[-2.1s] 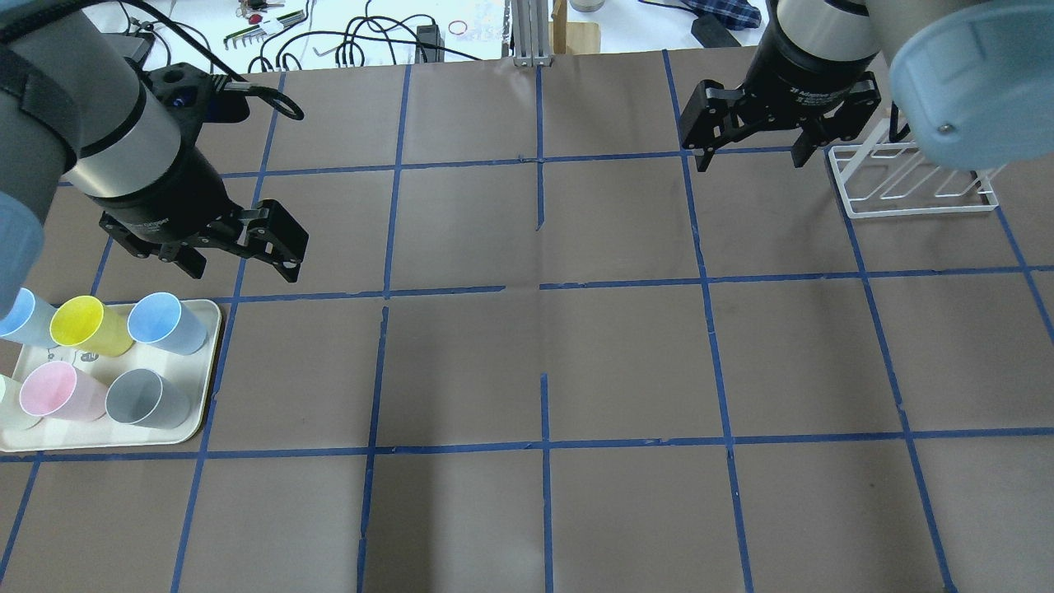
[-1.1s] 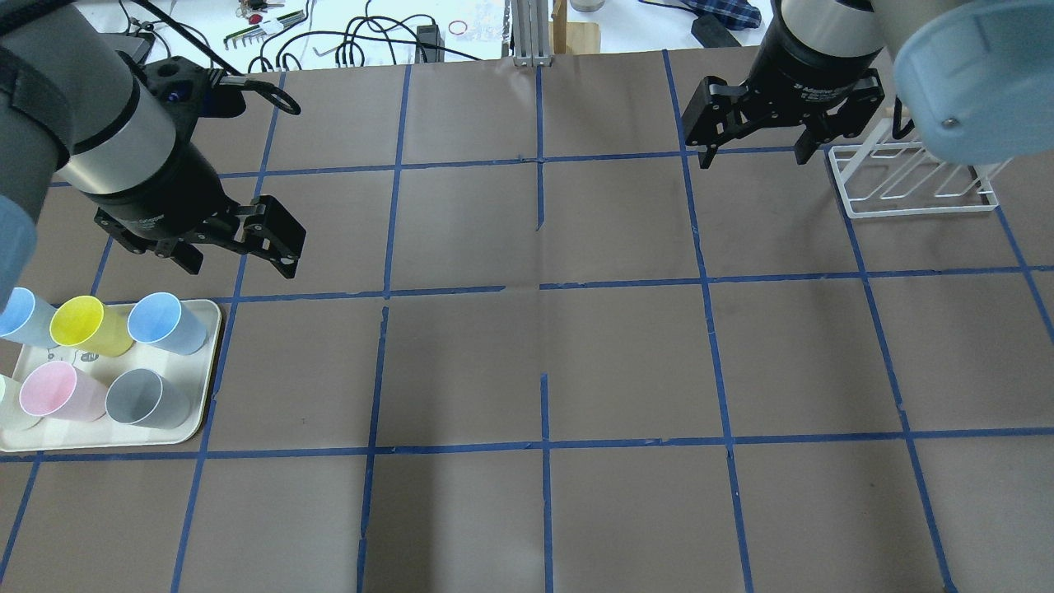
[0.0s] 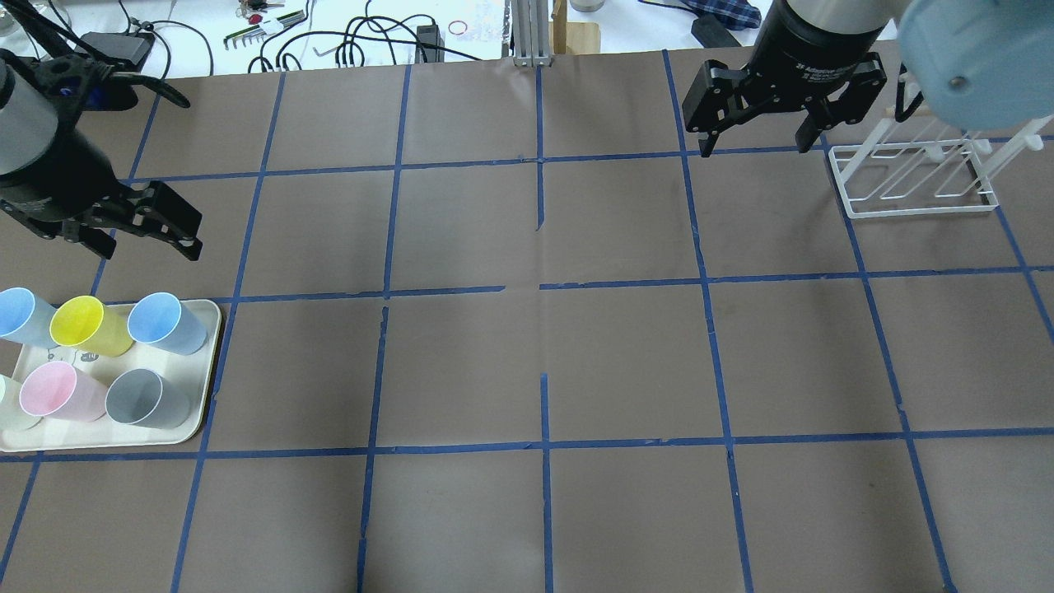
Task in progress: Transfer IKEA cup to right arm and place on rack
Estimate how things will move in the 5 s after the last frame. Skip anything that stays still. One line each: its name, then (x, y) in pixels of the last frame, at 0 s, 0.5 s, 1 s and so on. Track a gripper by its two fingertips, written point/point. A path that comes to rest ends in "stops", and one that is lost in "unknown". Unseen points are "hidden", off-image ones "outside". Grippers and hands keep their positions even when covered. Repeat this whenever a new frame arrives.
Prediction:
light blue plastic cup: (168, 324) (168, 324) (168, 324) (168, 324) (168, 324) (168, 324) (168, 323) (168, 317) (198, 279) (234, 234) (325, 188)
robot's left gripper: (103, 250)/(186, 252) (45, 252)/(116, 262) (46, 263)/(104, 279) (74, 283)/(122, 300) (94, 295)/(136, 311) (106, 300)/(145, 315) (118, 308)/(150, 320) (134, 311)/(135, 311) (113, 276)/(114, 277) (165, 232)/(167, 231) (287, 202)/(288, 201)
robot's right gripper: (707, 150)/(796, 147) (708, 149)/(798, 145) (709, 147)/(799, 145) (710, 146)/(801, 143) (707, 146)/(798, 144) (707, 146)/(798, 143) (711, 143)/(801, 140) (714, 143)/(805, 140) (718, 139)/(809, 136) (789, 127)/(879, 122) (919, 137)/(998, 127)

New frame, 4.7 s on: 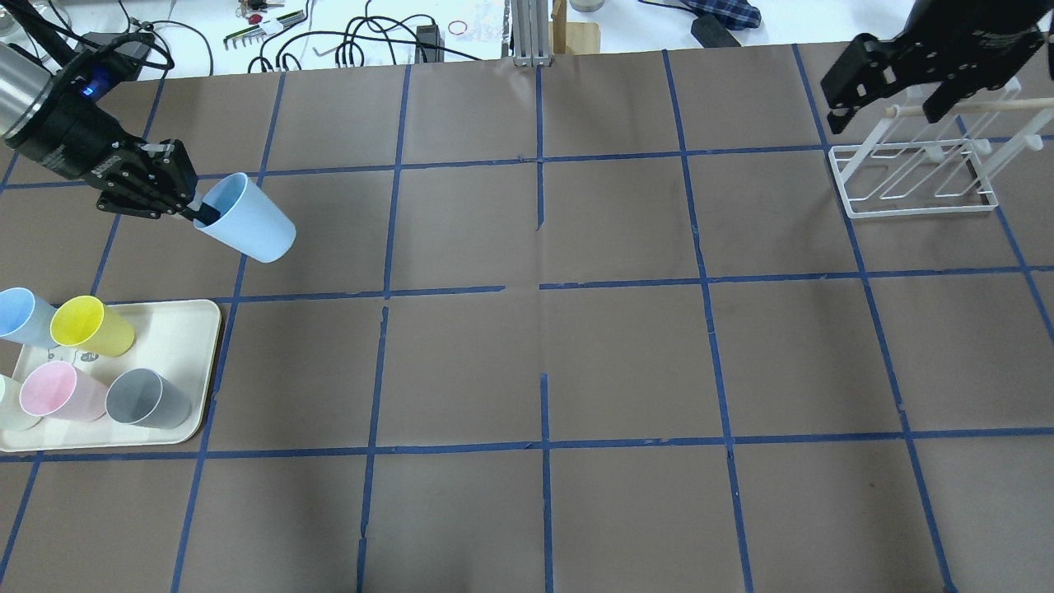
light blue plastic cup: (247, 217) (370, 171) (450, 157) (525, 147) (559, 150) (591, 154) (614, 161) (620, 167) stops
robot's left gripper: (208, 223)/(209, 222) (333, 190)/(334, 189) (459, 182)/(459, 180) (502, 185)/(502, 183) (547, 175)/(547, 173) (579, 187)/(579, 185) (592, 198)/(592, 196) stops
robot's right gripper: (836, 126)/(925, 117) (938, 149)/(1009, 147) (931, 170)/(974, 201) (893, 159)/(914, 221) (846, 128)/(854, 215) (772, 107)/(789, 204) (712, 114)/(740, 210) (674, 109)/(702, 204) (647, 109)/(676, 205) (617, 123)/(649, 219) (615, 125)/(646, 217)

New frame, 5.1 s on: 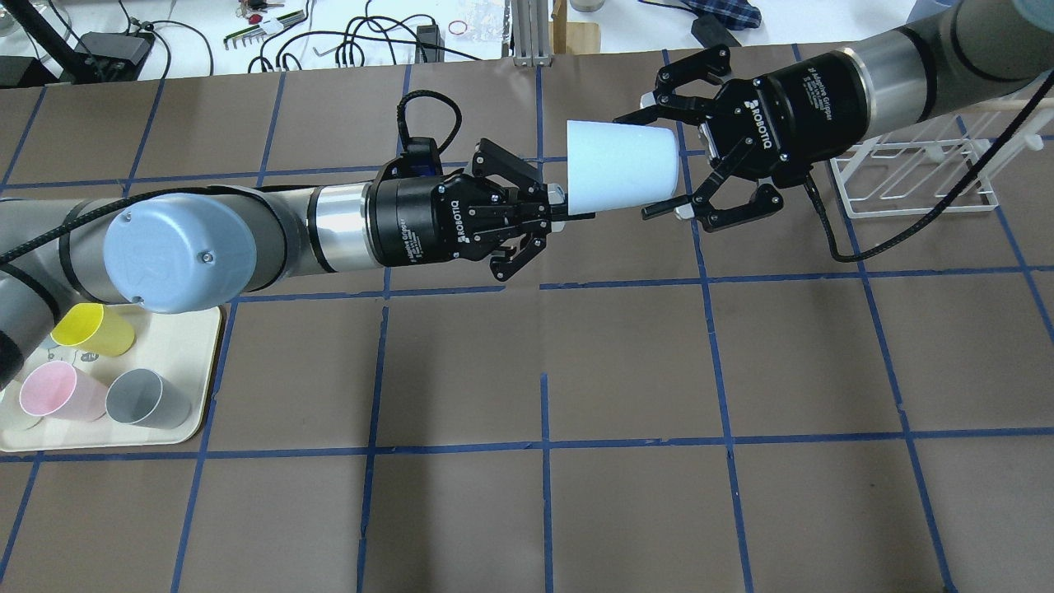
light blue plastic cup: (621, 166) (615, 163) (613, 154) (622, 142) (659, 173) (729, 197) (823, 179) (884, 142) (924, 144) (942, 149) (925, 155)
robot's left gripper: (597, 203)/(597, 201) (597, 204)/(596, 202) (591, 232)/(589, 174) (542, 241)/(540, 159) (458, 272)/(481, 206) (299, 279)/(362, 256) (167, 234)/(252, 231) (180, 248)/(269, 244) (204, 264)/(292, 265) stops
robot's right gripper: (614, 127)/(644, 215) (615, 127)/(638, 199) (618, 118)/(639, 187) (626, 104)/(647, 173) (656, 139)/(689, 196) (718, 164)/(764, 201) (804, 158)/(859, 169) (862, 125)/(917, 121) (916, 126)/(969, 119) (925, 133)/(976, 126) (901, 144)/(948, 138)

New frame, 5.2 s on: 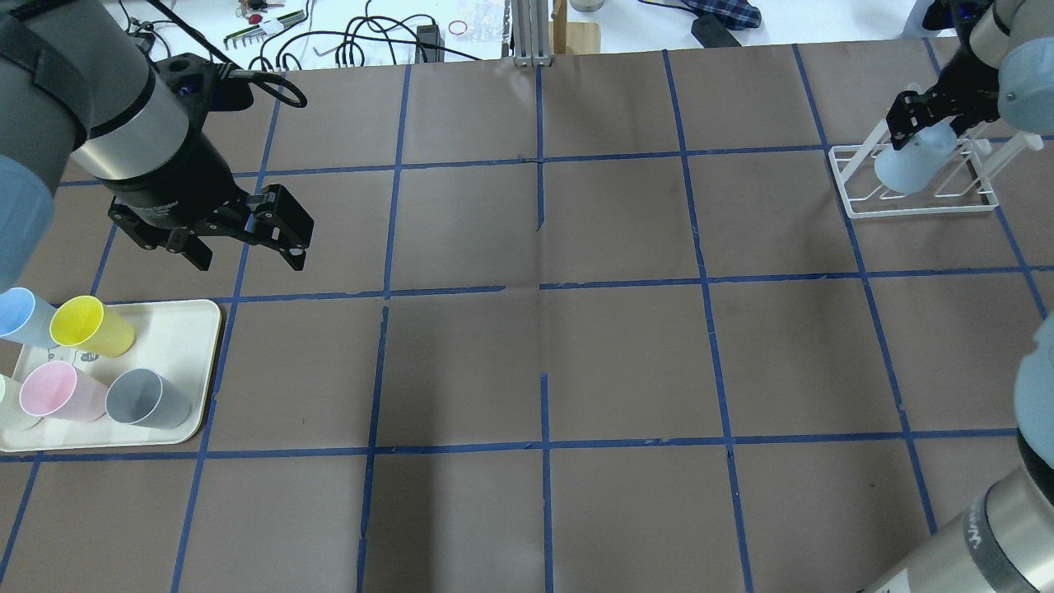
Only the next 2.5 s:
robot's right gripper: (896, 145)/(943, 139) (890, 134)/(956, 126) (877, 112)/(950, 101) (798, 119)/(880, 107) (755, 155)/(847, 143) (727, 148)/(820, 141)

